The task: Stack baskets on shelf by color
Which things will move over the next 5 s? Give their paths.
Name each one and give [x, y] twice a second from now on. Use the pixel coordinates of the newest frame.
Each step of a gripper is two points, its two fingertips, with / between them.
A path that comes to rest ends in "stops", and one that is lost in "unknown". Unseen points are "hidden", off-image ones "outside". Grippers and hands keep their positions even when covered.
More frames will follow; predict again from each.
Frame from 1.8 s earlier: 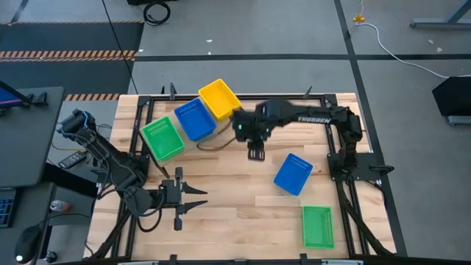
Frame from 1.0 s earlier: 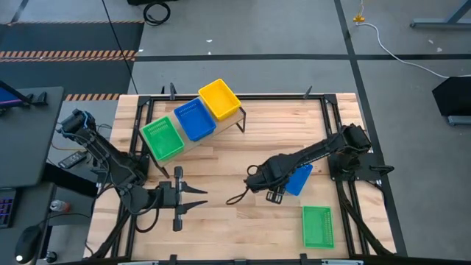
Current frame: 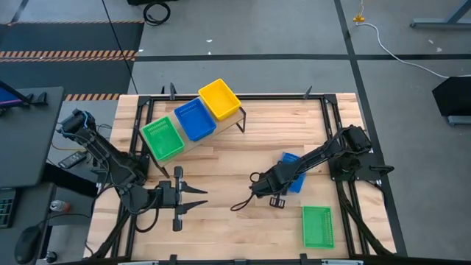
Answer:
blue plastic basket: [291, 173] [260, 158] [230, 144] [207, 126] [199, 111] [197, 113] [198, 115] [198, 116] stops
robot's right gripper: [280, 188]/[281, 186] [267, 184]/[267, 184] [230, 165]/[230, 165] [204, 145]/[204, 145] [202, 132]/[202, 132] [203, 133]/[203, 133] [206, 129]/[205, 128] [206, 130]/[205, 124] [206, 133]/[204, 124] [218, 154]/[216, 144] [237, 153]/[237, 144]

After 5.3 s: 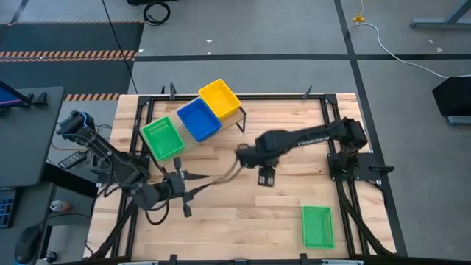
green plastic basket: [318, 227] [318, 227] [318, 227] [314, 224] [303, 214] [258, 203] [237, 191] [233, 189] stops
robot's left gripper: [209, 177]/[211, 184] [214, 174]/[215, 181] [218, 183]/[218, 191] [218, 187]/[217, 195] [217, 190]/[216, 197] [218, 190]/[216, 197] [217, 190]/[216, 197] [219, 193]/[218, 200] [230, 202]/[229, 209] stops
robot's right gripper: [265, 171]/[266, 162] [282, 209]/[285, 200] [305, 251]/[310, 242] [322, 256]/[325, 247] [313, 239]/[313, 238] [265, 222]/[264, 221] [239, 210]/[238, 207] [231, 204]/[228, 193] [266, 181]/[267, 172] [283, 160]/[287, 154] [282, 167]/[287, 160]

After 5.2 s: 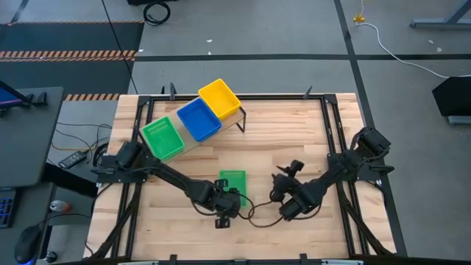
green plastic basket: [233, 189] [227, 177] [222, 164] [214, 152] [197, 145] [180, 137] [165, 132] [155, 131] [155, 132] stops
robot's left gripper: [229, 202]/[230, 208] [227, 198]/[228, 200] [219, 191]/[219, 192] [214, 170]/[214, 170] [195, 155]/[195, 155] [182, 156]/[182, 156] [174, 150]/[174, 151] [161, 150]/[161, 150] [160, 151]/[160, 151] stops
robot's right gripper: [273, 173]/[277, 166] [258, 183]/[261, 175] [256, 195]/[257, 186] [255, 197]/[256, 188] [242, 208]/[242, 197] [244, 212]/[242, 201] [248, 210]/[246, 200] stops

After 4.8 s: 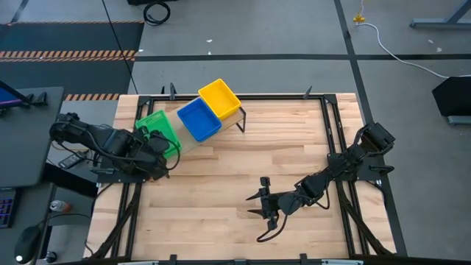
robot's left gripper: [163, 152]/[163, 152] [162, 149]/[164, 153] [162, 150]/[165, 155] [189, 151]/[190, 157] [202, 129]/[205, 135] [203, 129]/[207, 139] [203, 128]/[206, 136] [202, 130]/[205, 135] [199, 133]/[200, 135] [200, 134]/[201, 136] [197, 137]/[198, 138]

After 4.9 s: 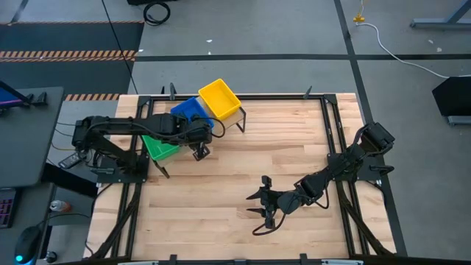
robot's left gripper: [198, 136]/[199, 138] [197, 137]/[198, 139] [197, 136]/[199, 139] [201, 135]/[204, 140] [202, 138]/[204, 142] [206, 130]/[207, 133] [220, 116]/[224, 123] [222, 110]/[226, 119] [222, 113]/[225, 121] [222, 115]/[225, 123] [223, 118]/[226, 125]

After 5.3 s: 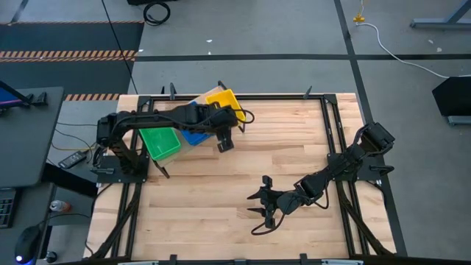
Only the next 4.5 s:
robot's left gripper: [228, 125]/[230, 130] [229, 121]/[230, 124] [229, 120]/[230, 122] [228, 118]/[229, 120] [229, 121]/[230, 124] [228, 116]/[230, 120] [227, 122]/[229, 128] [209, 141]/[209, 141] [177, 157]/[177, 157] [164, 163]/[164, 163]
robot's right gripper: [247, 209]/[247, 199] [247, 209]/[247, 199] [248, 208]/[248, 199] [248, 208]/[248, 199] [248, 208]/[248, 199] [248, 210]/[248, 200] [248, 210]/[248, 199] [253, 198]/[253, 194] [265, 186]/[265, 186] [285, 179]/[285, 179]

